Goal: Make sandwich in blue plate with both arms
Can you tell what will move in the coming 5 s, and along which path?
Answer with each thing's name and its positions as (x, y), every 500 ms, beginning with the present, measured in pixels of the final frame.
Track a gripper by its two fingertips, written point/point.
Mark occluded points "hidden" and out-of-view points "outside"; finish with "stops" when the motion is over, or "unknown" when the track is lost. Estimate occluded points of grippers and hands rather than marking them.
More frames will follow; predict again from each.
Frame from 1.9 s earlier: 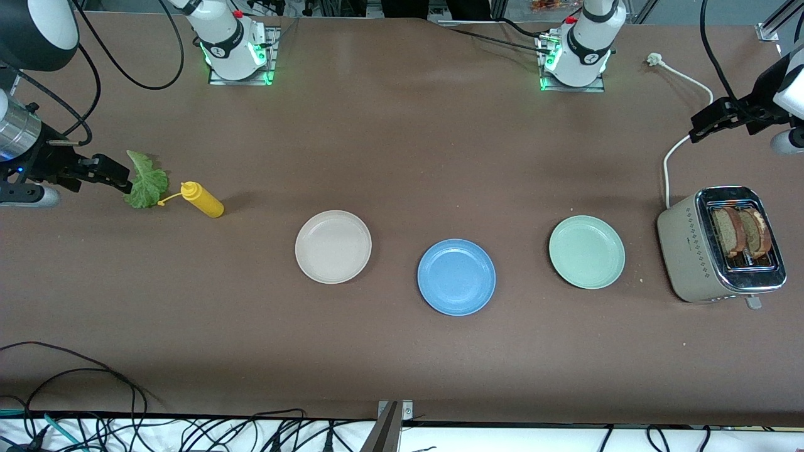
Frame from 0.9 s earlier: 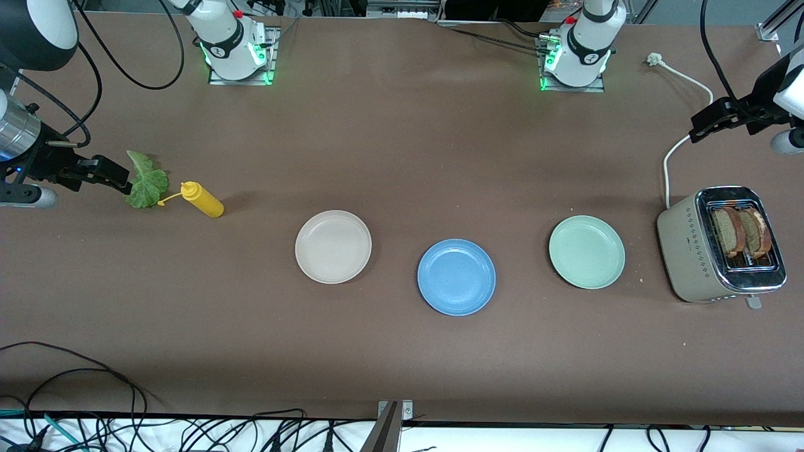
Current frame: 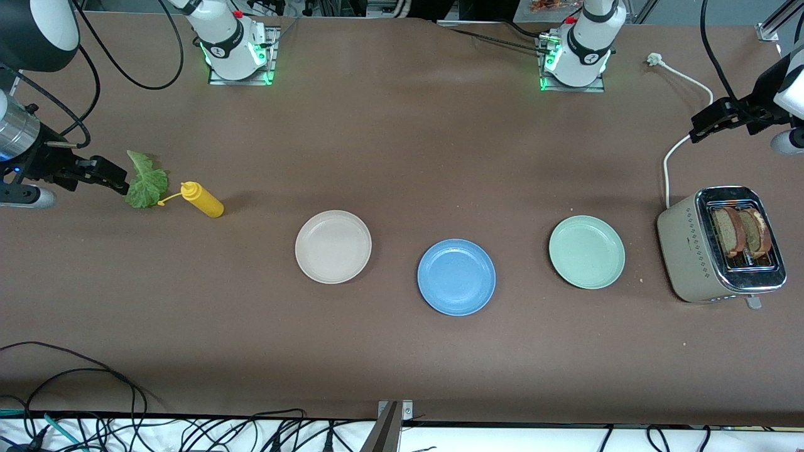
robot's left gripper: (694, 137)/(746, 130) (699, 140)/(751, 131) (707, 159)/(756, 147) (713, 181)/(758, 168) (714, 203)/(758, 191) (718, 220)/(763, 211) (731, 230)/(776, 225) (709, 238)/(751, 234) (706, 235)/(746, 231) (709, 233)/(736, 230) (717, 232)/(729, 231)

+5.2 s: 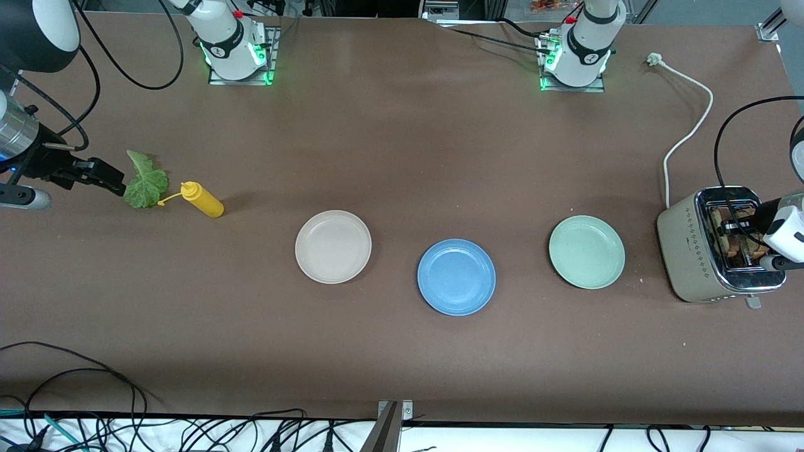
slice of brown bread: (726, 232) (734, 224) (742, 216) (747, 210) (743, 210) (730, 213) (690, 218) (617, 231) (541, 247) (494, 258) (468, 264)
robot's left gripper: (721, 231)/(729, 231) (728, 227)/(731, 227) (747, 212)/(750, 212) (761, 198)/(764, 198) (758, 199)/(762, 198) (743, 204)/(747, 204) (709, 208)/(712, 208) (634, 223)/(637, 223) (547, 240)/(549, 240) (499, 250)/(502, 250) (475, 256)/(477, 256)
robot's right gripper: (73, 186)/(120, 192) (73, 186)/(120, 192) (73, 186)/(120, 192) (73, 186)/(120, 192) (73, 186)/(120, 192) (73, 186)/(121, 192) (74, 186)/(121, 192) (78, 181)/(125, 186) (88, 185)/(135, 190) stops

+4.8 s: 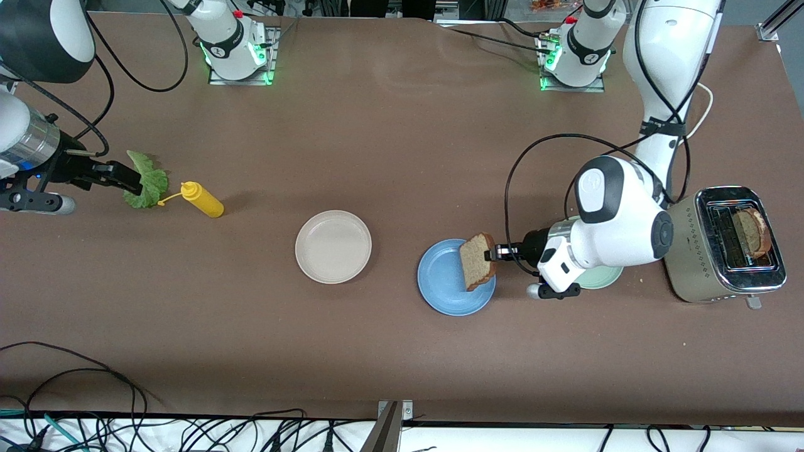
slice of brown bread: (477, 262) (456, 267) (446, 271) (446, 272) (447, 273) (457, 276) stops
robot's left gripper: (486, 255)/(488, 255) (463, 259)/(466, 258) (451, 264)/(453, 264) (451, 265)/(453, 264) (452, 265)/(454, 265) (461, 274)/(479, 273) (469, 278)/(491, 277) (482, 274)/(508, 271) (536, 242)/(567, 243) (607, 190)/(647, 194) (651, 157)/(699, 159)
robot's right gripper: (91, 186)/(137, 191) (91, 186)/(138, 191) (92, 186)/(138, 191) (92, 186)/(138, 191) (92, 186)/(138, 191) (94, 187)/(140, 191) (95, 187)/(141, 191) (95, 187)/(141, 191) (105, 183)/(150, 186) (97, 175)/(138, 176) (84, 171)/(121, 170)

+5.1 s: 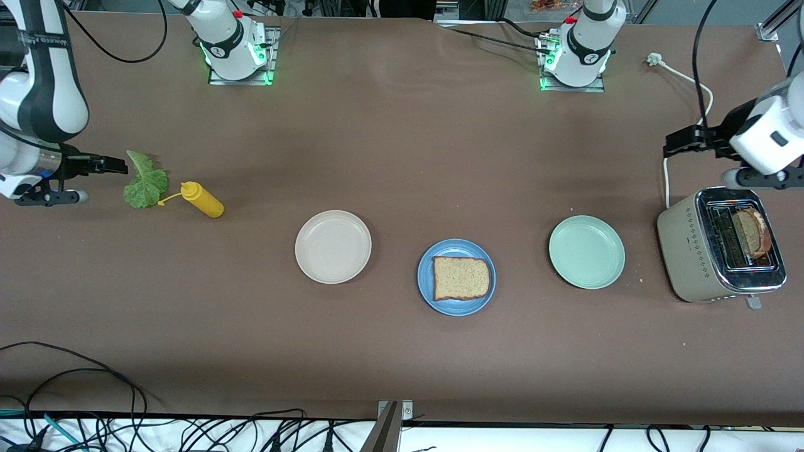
green lettuce leaf: (146, 182) (146, 182) (146, 182) (140, 185) (132, 188) (130, 193) (167, 207) (203, 220) (261, 232) (363, 240) (427, 244)
robot's left gripper: (665, 152)/(713, 152) (677, 157)/(724, 156) (681, 154)/(728, 152) (677, 147)/(727, 144) (688, 146)/(738, 143) (703, 143)/(755, 138) (704, 144)/(756, 139) stops
robot's right gripper: (87, 171)/(124, 170) (110, 173)/(142, 170) (124, 172)/(153, 168) (128, 170)/(154, 166) (139, 170)/(143, 169) (126, 172)/(128, 171) (120, 171)/(121, 170) (169, 182)/(171, 181) (254, 212)/(256, 211) (363, 223)/(364, 221) (418, 242)/(419, 240)

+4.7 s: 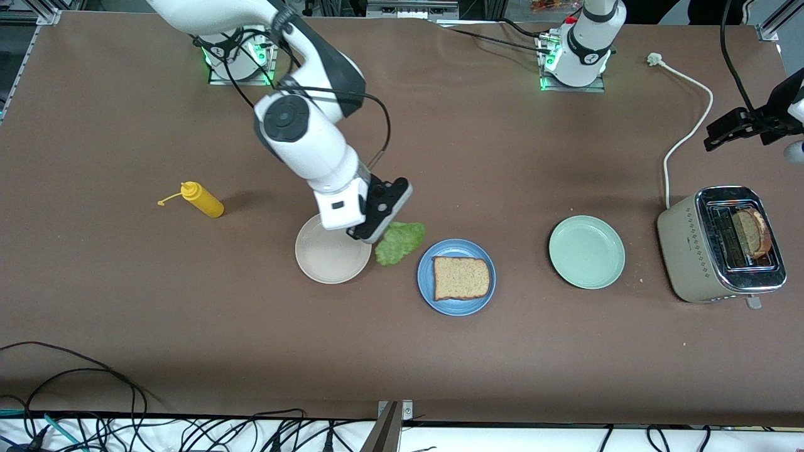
green lettuce leaf: (400, 242) (442, 246) (458, 247) (456, 257) (454, 260) (452, 261) (453, 268) (455, 275) (456, 282) stops
robot's right gripper: (386, 229)/(388, 228) (428, 246)/(429, 244) (440, 255)/(441, 254) (442, 267)/(443, 265) (440, 269)/(441, 268) (439, 271)/(439, 269) (439, 273)/(443, 264) (438, 274)/(449, 255) (435, 277)/(453, 252) (388, 280)/(415, 252) (289, 255)/(326, 231)

